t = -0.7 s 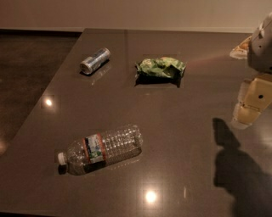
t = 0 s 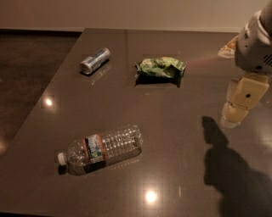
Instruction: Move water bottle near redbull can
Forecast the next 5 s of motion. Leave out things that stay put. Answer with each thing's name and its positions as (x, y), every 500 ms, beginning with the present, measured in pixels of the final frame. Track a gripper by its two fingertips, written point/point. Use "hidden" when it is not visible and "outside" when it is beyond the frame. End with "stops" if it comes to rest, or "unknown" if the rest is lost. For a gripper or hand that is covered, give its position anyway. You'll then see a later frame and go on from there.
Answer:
clear plastic water bottle: (102, 150) (102, 150) (102, 150) (102, 150) (102, 150) (102, 150) (102, 149) (101, 146) (100, 137) (98, 119) (96, 113)
robot gripper: (227, 125)/(220, 54) (203, 133)/(189, 64) (179, 142)/(159, 75) (160, 151)/(135, 86) (152, 161)/(126, 98) (141, 165)/(121, 107) (133, 160)/(120, 120) (127, 150)/(121, 128) (126, 143)/(120, 121) (123, 127)/(119, 108) (118, 120)/(115, 102)

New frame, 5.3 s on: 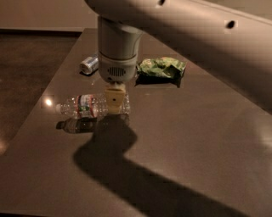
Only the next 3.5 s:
clear plastic water bottle: (94, 106) (95, 93) (95, 81) (92, 79) (91, 79) stops
robot gripper: (113, 113)/(112, 97) (110, 100)/(110, 86) (108, 88)/(109, 75) (104, 87)/(106, 74) (102, 86)/(104, 74) stops

